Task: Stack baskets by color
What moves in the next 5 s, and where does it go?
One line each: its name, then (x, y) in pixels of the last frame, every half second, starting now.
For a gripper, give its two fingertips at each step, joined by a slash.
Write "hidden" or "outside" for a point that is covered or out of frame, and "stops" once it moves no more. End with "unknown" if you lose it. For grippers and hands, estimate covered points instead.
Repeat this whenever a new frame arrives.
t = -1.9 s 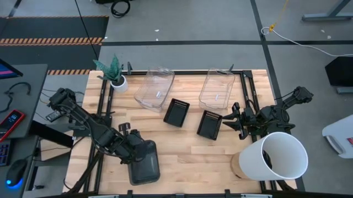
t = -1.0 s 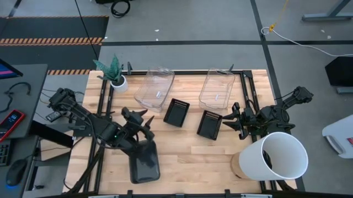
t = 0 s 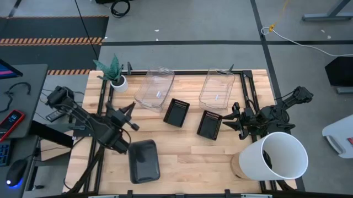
robot's left gripper: (135, 103)/(135, 103) (140, 104)/(140, 104) (166, 123)/(166, 123) (154, 117)/(154, 117) (141, 117)/(141, 117) (133, 117)/(133, 117) (134, 119)/(134, 120) stops
robot's right gripper: (222, 122)/(221, 118) (222, 122)/(221, 118) (222, 122)/(221, 118) (222, 122)/(221, 118) (224, 121)/(223, 116) (223, 118)/(222, 114) (215, 119)/(215, 116) (204, 130)/(204, 126) (201, 139)/(202, 135) (204, 139)/(205, 135) (205, 140)/(207, 134)

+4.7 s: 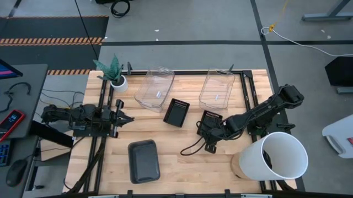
small black basket: (210, 125) (209, 125) (209, 124) (209, 124) (201, 122) (189, 114) (180, 109) (179, 110) (183, 111) (185, 114) (186, 115)
small black basket: (176, 113) (176, 113) (176, 113) (176, 113) (176, 113) (176, 113) (176, 113) (178, 113) (182, 114) (185, 115) (186, 116)
robot's right gripper: (205, 140)/(206, 135) (205, 141)/(207, 134) (205, 141)/(206, 135) (206, 138)/(206, 138) (199, 138)/(199, 138) (183, 131)/(183, 131) (175, 122)/(175, 122) (174, 122)/(175, 122) (180, 126)/(180, 125) (183, 128)/(184, 125) (183, 127)/(183, 123)

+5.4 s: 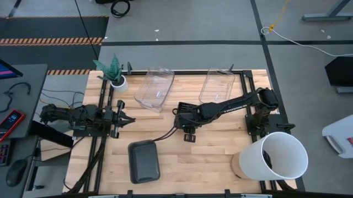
clear plastic basket: (217, 89) (217, 89) (217, 89) (217, 89) (217, 89) (217, 89) (216, 83) (200, 75) (175, 72) (157, 69) (154, 78)
robot's right gripper: (185, 130)/(185, 125) (183, 122)/(184, 118) (188, 120)/(189, 115) (205, 109)/(206, 105) (209, 109)/(211, 104) (209, 108)/(210, 104) (210, 103)/(210, 103) (193, 97)/(193, 97) (170, 99)/(170, 99) (154, 97)/(154, 96) (151, 103)/(151, 103)

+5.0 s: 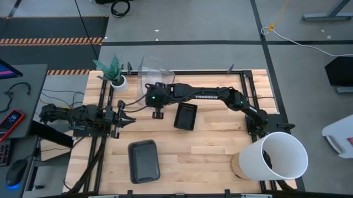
clear plastic basket: (154, 78) (167, 80) (174, 79) (177, 81) (180, 82) (181, 83) (183, 85) stops
clear plastic basket: (156, 89) (169, 91) (175, 91) (176, 91) (177, 90) (180, 89) (183, 89) stops
robot's right gripper: (151, 103)/(151, 103) (166, 108)/(166, 107) (166, 103)/(166, 103) (168, 100)/(168, 99) (169, 102)/(169, 102) (173, 100)/(173, 100) (172, 102)/(174, 99) (175, 109)/(176, 106) (176, 131)/(175, 127) (189, 132)/(188, 129) (199, 129)/(199, 129)

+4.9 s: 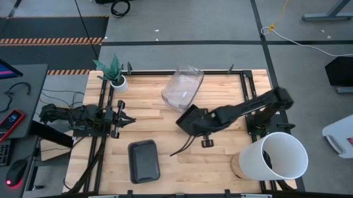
robot's right gripper: (198, 131)/(198, 130) (203, 123)/(203, 123) (208, 122)/(208, 122) (214, 121)/(214, 121) (216, 121)/(216, 121) (217, 126)/(217, 126) (219, 131)/(219, 131) stops

